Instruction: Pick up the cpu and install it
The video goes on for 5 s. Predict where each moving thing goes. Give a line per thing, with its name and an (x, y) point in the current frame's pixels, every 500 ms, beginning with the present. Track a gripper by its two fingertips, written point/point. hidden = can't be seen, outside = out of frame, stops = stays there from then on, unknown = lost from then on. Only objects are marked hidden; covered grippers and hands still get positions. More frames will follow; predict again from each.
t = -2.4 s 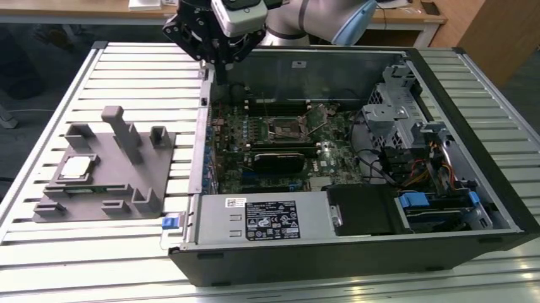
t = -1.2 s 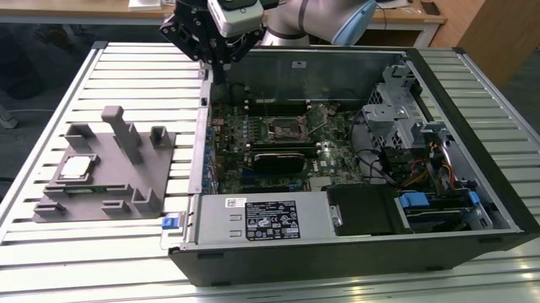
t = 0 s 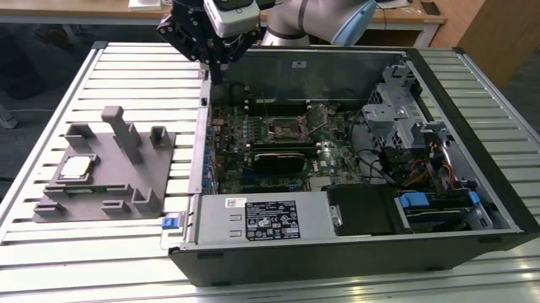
gripper: (220, 92)/(220, 92) (219, 92)/(218, 92) (218, 92)/(217, 92) (217, 92)/(216, 92) (215, 92)/(215, 92) (214, 93)/(214, 93) (213, 93)/(213, 93) (212, 93)/(212, 93) stops

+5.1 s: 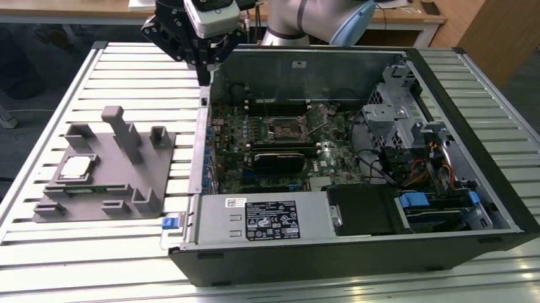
gripper: (208, 93)/(208, 93) (207, 93)/(207, 93) (206, 93)/(206, 93) (205, 93)/(204, 93) (203, 93)/(203, 93) (202, 93)/(201, 93) (200, 94)/(200, 94) (198, 94)/(198, 94) (197, 94)/(196, 94) stops

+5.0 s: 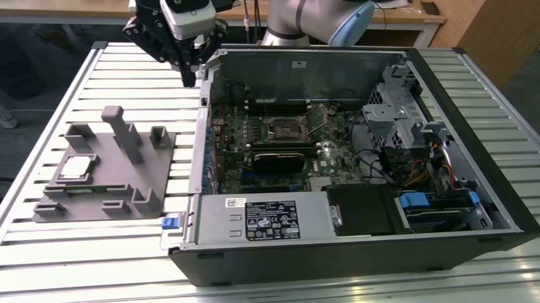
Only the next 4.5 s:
gripper: (194, 94)/(194, 94) (193, 94)/(192, 94) (191, 94)/(191, 94) (189, 95)/(189, 95) (186, 95)/(186, 95) (184, 95)/(183, 95) (181, 95)/(181, 95) (179, 96)/(179, 96) stops

